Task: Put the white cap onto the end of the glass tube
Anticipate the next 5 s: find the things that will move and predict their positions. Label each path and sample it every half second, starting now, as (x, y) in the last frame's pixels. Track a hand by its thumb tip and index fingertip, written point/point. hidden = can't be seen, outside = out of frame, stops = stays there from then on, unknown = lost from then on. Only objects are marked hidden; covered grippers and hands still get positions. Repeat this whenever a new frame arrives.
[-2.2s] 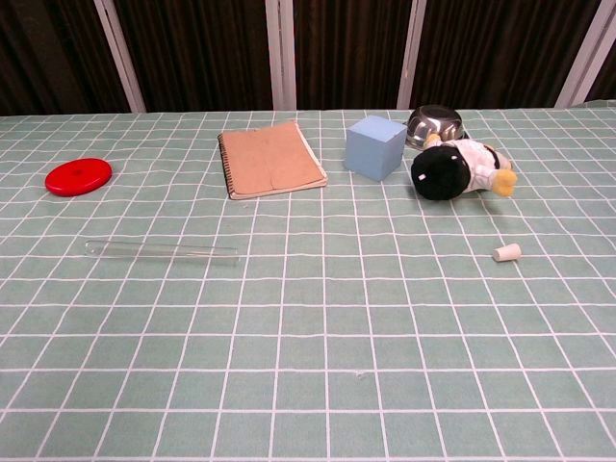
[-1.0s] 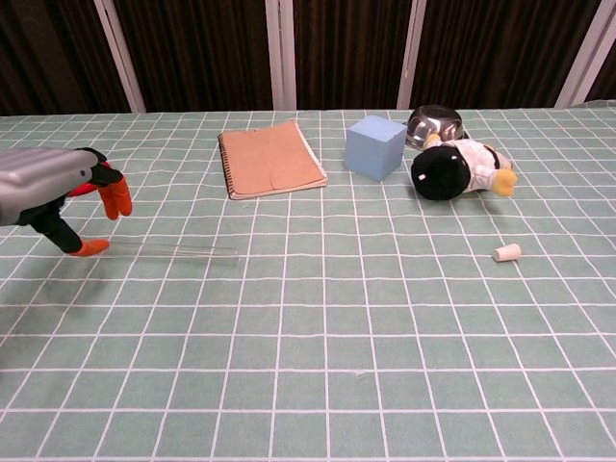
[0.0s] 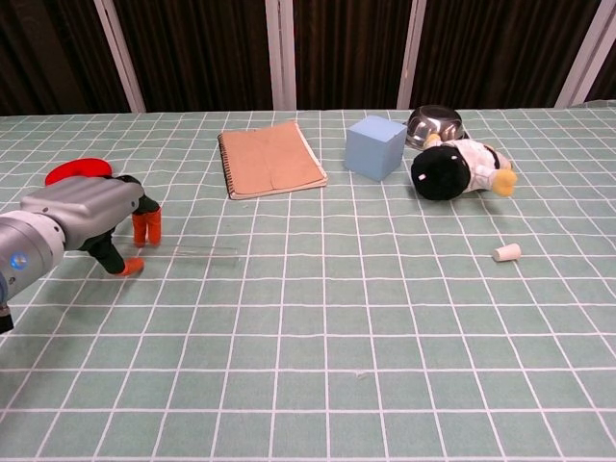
clear glass tube: (162, 252) (166, 248) (175, 209) (183, 160) (188, 126) (185, 121) (181, 120) (177, 120) (172, 119) (172, 121) (183, 128)
white cap: (507, 252) (507, 252) (507, 252) (507, 252) (507, 252) (507, 252) (507, 252) (507, 252) (507, 252) (508, 247) (511, 217)
left robot hand: (141, 263)/(140, 244) (146, 253)/(142, 244) (149, 216)/(147, 209) (154, 171)/(154, 165) (156, 138)/(156, 132) (151, 131)/(151, 125) (148, 129)/(147, 123) (143, 129)/(142, 123) (139, 128)/(138, 122) (139, 130)/(139, 125) (150, 139)/(150, 134)
right robot hand: outside outside outside outside (571, 220)/(546, 182) (538, 253)/(517, 227) (526, 259)/(506, 234) (517, 261)/(502, 240) (517, 261)/(506, 244) (518, 256)/(508, 238) (519, 226)/(513, 207)

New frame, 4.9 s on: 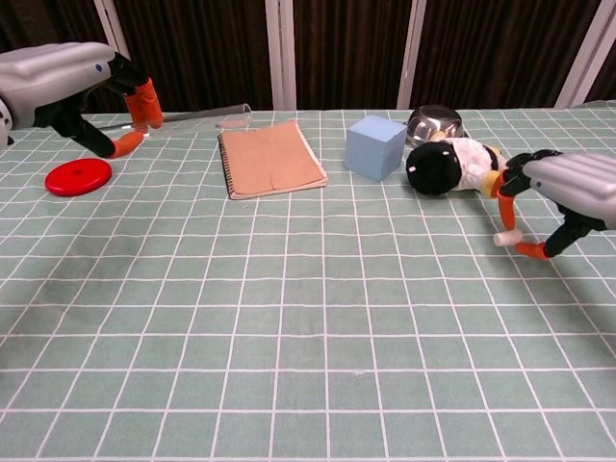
clear glass tube: (174, 124) (213, 142) (243, 153) (255, 154) (250, 159) (248, 159) (247, 163) (252, 164) (258, 168) (262, 170) (265, 171)
white cap: (508, 238) (510, 142) (470, 96) (414, 99) (378, 103) (353, 114) (346, 115) (347, 115) (346, 116) (345, 119) (343, 123)
left robot hand: (141, 135)/(141, 130) (186, 157)/(182, 152) (222, 171)/(217, 166) (235, 171)/(229, 167) (233, 177)/(225, 173) (232, 175)/(223, 171) (232, 178)/(221, 174) (236, 181)/(226, 177) (242, 184)/(233, 180) (247, 187)/(237, 183) (249, 188)/(238, 184)
right robot hand: (517, 246)/(509, 228) (517, 153)/(512, 131) (479, 106)/(473, 84) (423, 107)/(415, 86) (389, 111)/(380, 90) (364, 122)/(355, 103) (356, 123)/(347, 104) (357, 122)/(348, 103) (357, 124)/(348, 105) (356, 126)/(347, 107) (355, 130)/(345, 112)

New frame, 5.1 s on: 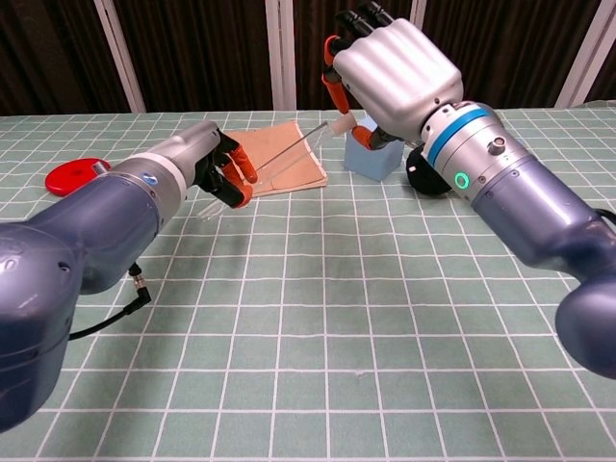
clear glass tube: (266, 171) (272, 173) (276, 167) (277, 163) (281, 163) (283, 163) (275, 155) (242, 198) (237, 244) (232, 248) (223, 257)
white cap: (343, 124) (348, 126) (346, 126) (350, 124) (353, 123) (355, 123) (350, 115) (317, 183) (312, 244) (309, 247) (302, 253)
left robot hand: (249, 189)/(239, 185) (255, 188)/(244, 184) (259, 184)/(248, 180) (260, 179)/(250, 176) (266, 179)/(255, 176) (267, 178)/(257, 176) (258, 169)/(250, 167) (218, 210)/(213, 205) (213, 249)/(207, 244) (211, 252)/(204, 247) (182, 258)/(180, 225)
right robot hand: (354, 131)/(345, 113) (356, 133)/(346, 115) (354, 134)/(346, 115) (358, 133)/(350, 113) (361, 131)/(353, 112) (364, 133)/(338, 90) (385, 131)/(335, 38) (402, 92)/(366, 0) (410, 67)/(375, 0) (421, 72)/(387, 0) (446, 77)/(416, 0)

